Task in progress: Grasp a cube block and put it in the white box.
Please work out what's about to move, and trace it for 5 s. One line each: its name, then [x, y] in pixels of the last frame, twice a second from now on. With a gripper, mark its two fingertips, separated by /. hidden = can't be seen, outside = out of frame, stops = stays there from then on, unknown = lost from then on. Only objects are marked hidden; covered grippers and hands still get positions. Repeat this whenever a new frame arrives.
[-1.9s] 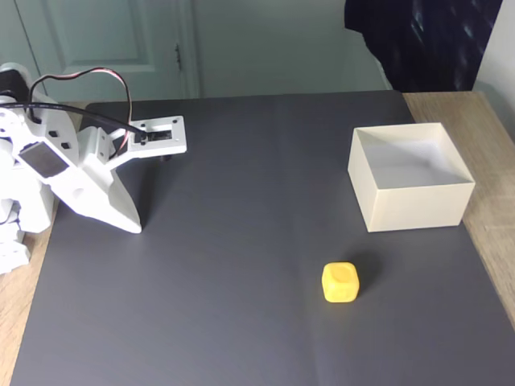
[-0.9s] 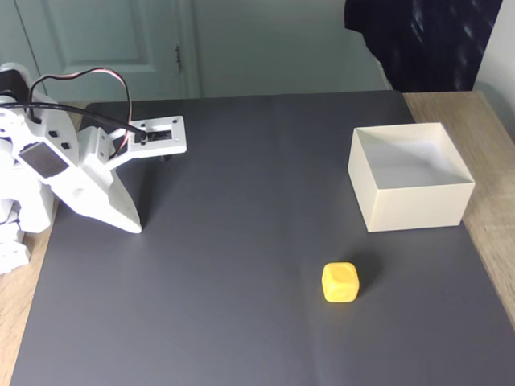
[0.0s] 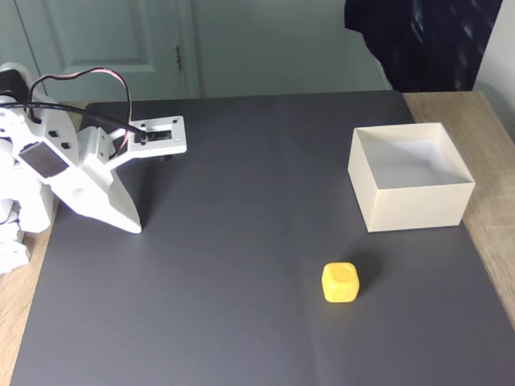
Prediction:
gripper: [143, 226]/[143, 226] [143, 226]/[143, 226] [142, 227]/[143, 227] [148, 226]/[148, 226] [184, 193]/[185, 193] [269, 182]/[273, 177] [308, 238]/[323, 226] [329, 277]/[365, 253] [332, 307]/[378, 280] [352, 319]/[401, 291] [356, 318]/[401, 291]

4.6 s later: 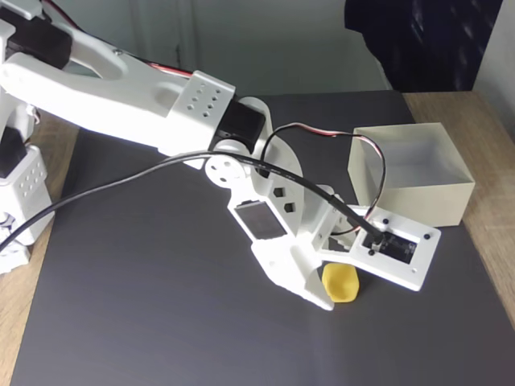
yellow cube: [340, 282] [342, 281] [343, 280] [344, 279] [344, 268] [349, 226] [374, 151] [408, 114] [419, 118] [413, 145] [411, 187]
gripper: [351, 319]/[400, 291] [355, 317]/[399, 291] [358, 307]/[394, 285] [351, 304]/[376, 289] [342, 302]/[358, 293] [359, 248]/[375, 236] [382, 169]/[395, 154] [439, 119]/[448, 101] [435, 138]/[446, 119] [443, 145]/[453, 126] [438, 149]/[455, 120]

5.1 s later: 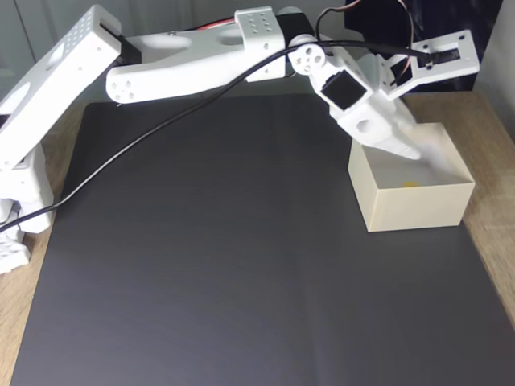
gripper: [432, 154]/[447, 130] [402, 106]/[404, 104] [366, 61]/[366, 61] [352, 19]/[352, 19] [310, 27]/[310, 27] [233, 42]/[233, 42] [184, 74]/[184, 74] [179, 124]/[179, 124] [179, 160]/[179, 160] [171, 190]/[171, 190] [151, 205]/[151, 205]

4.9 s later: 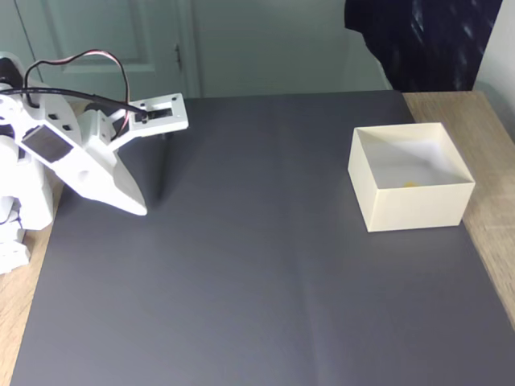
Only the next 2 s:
gripper: [153, 203]/[153, 203] [143, 215]/[144, 213] stops

